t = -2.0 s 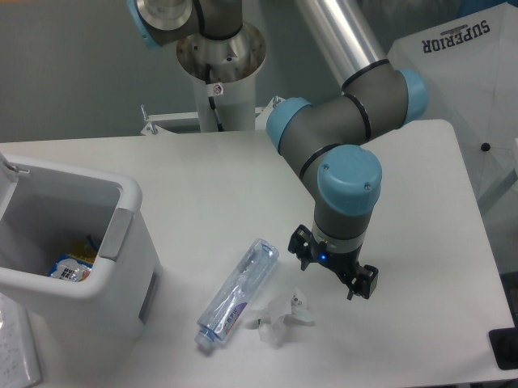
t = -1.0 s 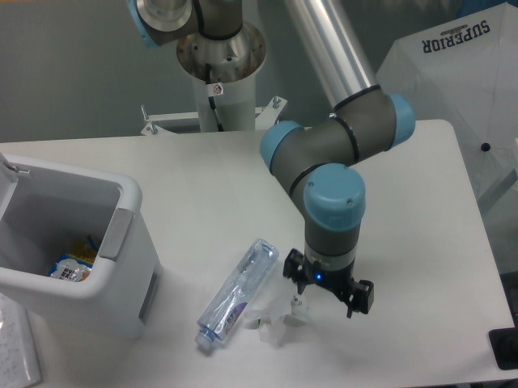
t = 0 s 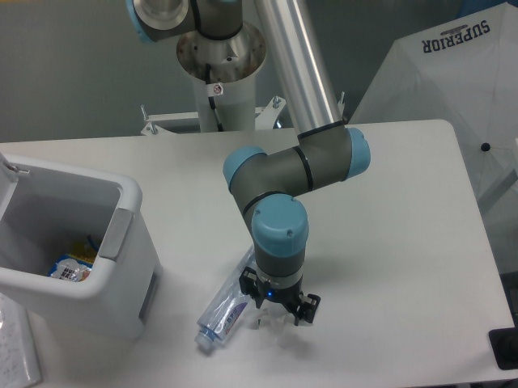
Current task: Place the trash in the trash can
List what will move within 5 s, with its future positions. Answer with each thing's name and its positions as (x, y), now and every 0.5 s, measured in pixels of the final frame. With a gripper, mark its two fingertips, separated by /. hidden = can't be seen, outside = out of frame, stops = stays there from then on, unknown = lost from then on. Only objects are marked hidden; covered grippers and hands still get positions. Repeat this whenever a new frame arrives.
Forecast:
crumpled white wrapper: (282, 318) (288, 327) (295, 323) (235, 323) (150, 280) (68, 232) (63, 243) (83, 261) stops
gripper: (313, 316)/(272, 300) (293, 310)/(293, 310) (295, 307)/(295, 307) (241, 302)/(241, 302) (174, 252)/(174, 252) (73, 195)/(73, 195) (63, 216)/(30, 176) (119, 232)/(70, 182) (232, 315)/(176, 275) (286, 357)/(233, 334) (257, 356)/(209, 338)

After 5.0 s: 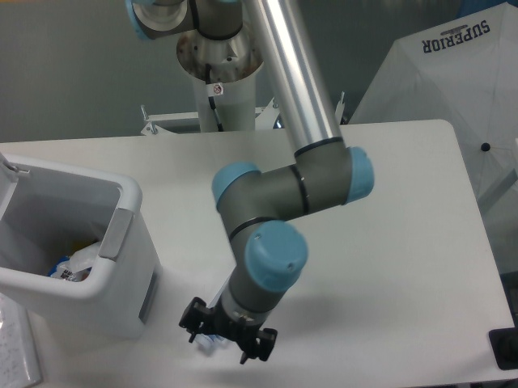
clear plastic bottle: (238, 293) (238, 293) (238, 293) (238, 291) (225, 285) (224, 285) (219, 297) (211, 300) (171, 262) (104, 218) (43, 208)
gripper: (257, 356)/(209, 338) (239, 353)/(195, 334) (241, 348)/(199, 330) (233, 344)/(206, 331) (220, 340)/(216, 338) (217, 341)/(217, 341) (218, 357)/(218, 357) (215, 350)/(215, 350) (165, 274)/(165, 274) (82, 209)/(80, 206) outside

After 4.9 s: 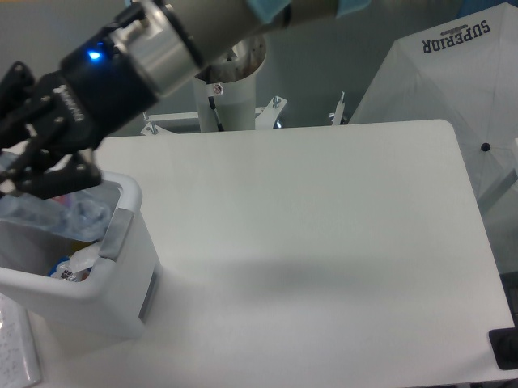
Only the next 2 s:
clear plastic bottle: (47, 207) (29, 212) (84, 255) stops
gripper: outside outside (16, 245)/outside (169, 266)/(115, 210) (317, 309)/(261, 281)

